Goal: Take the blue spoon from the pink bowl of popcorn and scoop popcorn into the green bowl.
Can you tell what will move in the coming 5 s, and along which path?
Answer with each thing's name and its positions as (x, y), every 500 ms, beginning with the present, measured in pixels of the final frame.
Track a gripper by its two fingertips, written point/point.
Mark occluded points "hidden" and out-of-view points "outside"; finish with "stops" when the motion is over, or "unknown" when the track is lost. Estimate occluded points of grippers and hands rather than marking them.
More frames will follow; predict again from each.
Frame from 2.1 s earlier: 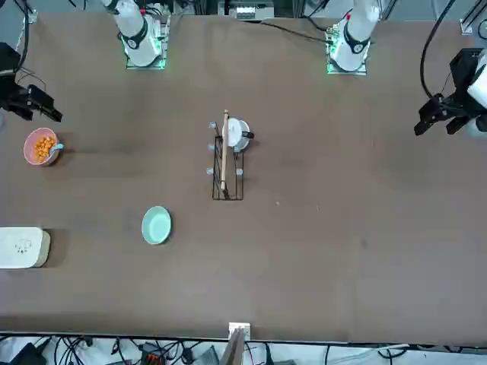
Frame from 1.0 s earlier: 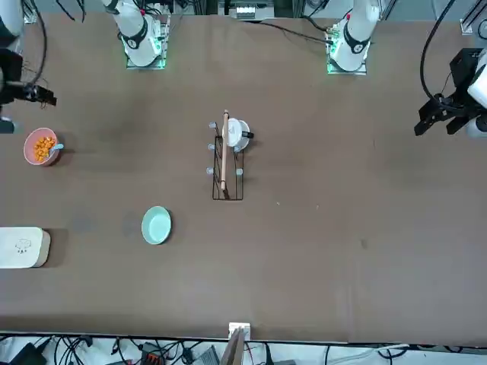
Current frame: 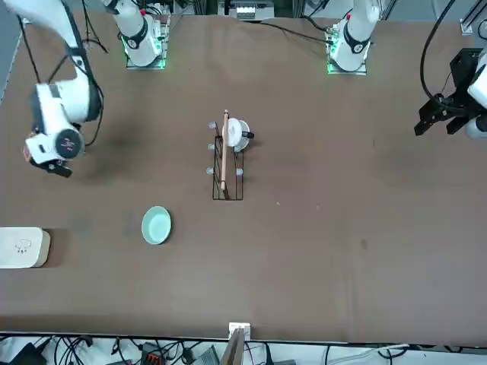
blue spoon: hidden (54, 150) (54, 150) (54, 150) (54, 150) (52, 149) (49, 149) (45, 153) (38, 159) (66, 175) (96, 192)
small clump of orange popcorn: hidden (44, 153) (44, 153) (44, 153) (44, 153) (43, 154) (42, 154) (37, 157) (30, 160) (58, 177) (89, 195)
left gripper: (52, 142)/(37, 140) (51, 139)/(50, 146) (51, 138)/(56, 149) (52, 139)/(56, 148) (54, 140)/(56, 147) (52, 140)/(54, 145) (49, 139)/(51, 144) (47, 144)/(48, 148) (43, 151)/(45, 155) (72, 164)/(74, 169) (102, 177)/(105, 183)

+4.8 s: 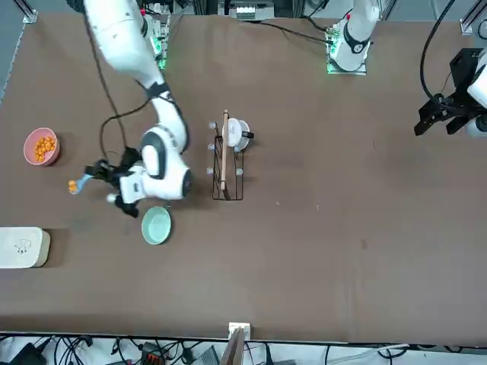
blue spoon: (80, 183) (110, 200) (131, 210) (147, 209) (157, 210) hidden hidden hidden hidden hidden hidden
small clump of orange popcorn: (72, 186) (103, 204) (124, 216) (141, 217) (155, 219) hidden (160, 221) stops
left gripper: (86, 170)/(88, 176) (116, 184)/(119, 190) (135, 193)/(139, 198) (148, 194)/(153, 198) (155, 196)/(160, 200) (150, 190)/(154, 193) (115, 177)/(119, 180) (79, 170)/(84, 173) (42, 150)/(46, 153) (34, 140)/(39, 143) (39, 139)/(43, 143)

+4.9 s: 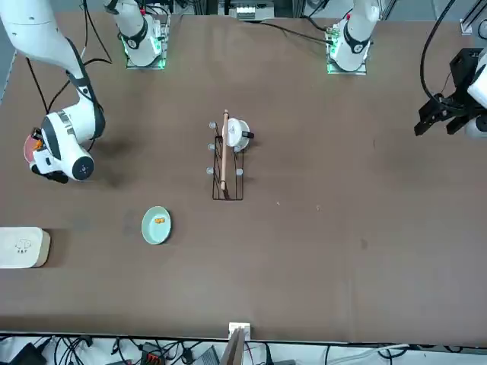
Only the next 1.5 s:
left gripper: (37, 137)/(43, 142) (48, 144)/(46, 145) (60, 151)/(49, 148) (72, 157)/(52, 151)

